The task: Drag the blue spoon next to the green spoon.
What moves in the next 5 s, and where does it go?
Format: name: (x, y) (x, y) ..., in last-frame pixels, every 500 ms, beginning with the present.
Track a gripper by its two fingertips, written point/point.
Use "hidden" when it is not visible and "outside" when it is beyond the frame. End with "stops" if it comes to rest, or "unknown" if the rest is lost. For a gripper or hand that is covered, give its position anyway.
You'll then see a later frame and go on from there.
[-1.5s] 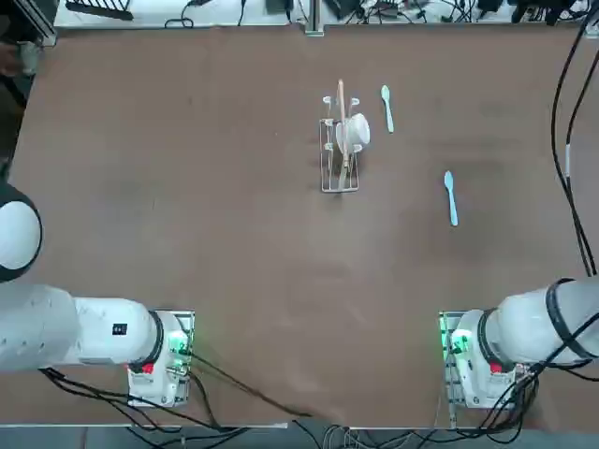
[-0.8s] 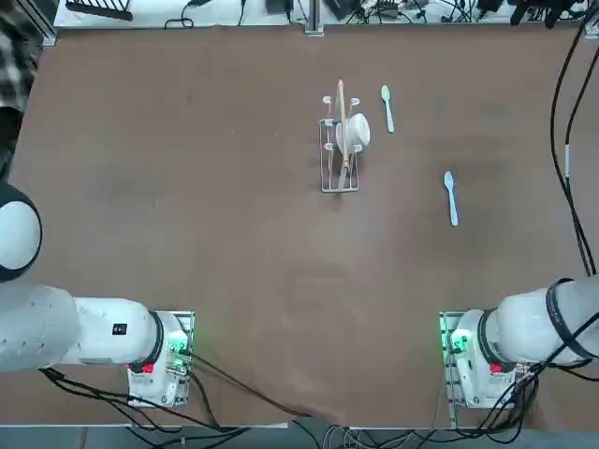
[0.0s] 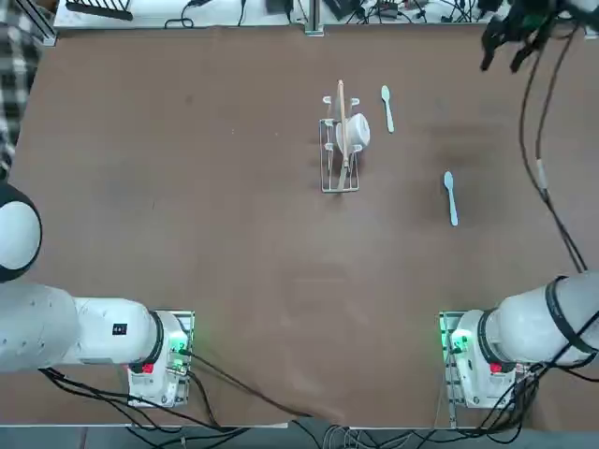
blue spoon: (451, 198) (451, 198) (451, 198) (451, 198) (451, 198) (451, 198) (451, 198) (450, 198) (449, 198) (448, 197) (446, 173)
right gripper: (483, 70)/(514, 72) (460, 117)/(488, 118) (438, 165)/(462, 164) (439, 182)/(462, 182) (439, 196)/(462, 196) (438, 198)/(461, 198) (438, 201)/(458, 201) (443, 199)/(454, 200) (445, 198)/(453, 199) (445, 198)/(452, 198) (442, 175)/(449, 175)

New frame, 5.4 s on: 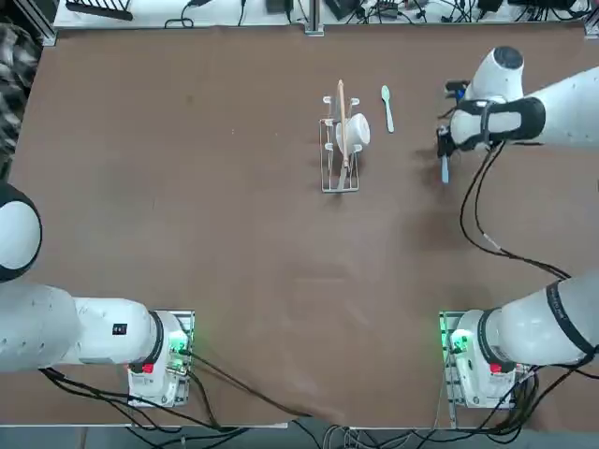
blue spoon: (444, 155) (441, 115) (432, 87) (423, 86) (416, 95) (408, 105) stops
right gripper: (440, 157)/(447, 157) (437, 113)/(445, 113) (429, 87)/(436, 87) (419, 86)/(427, 86) (412, 95)/(419, 95) (404, 105)/(412, 105) (401, 100)/(414, 101) (405, 74)/(425, 75) (430, 46)/(456, 47) (469, 36)/(499, 39) (508, 27)/(542, 30)

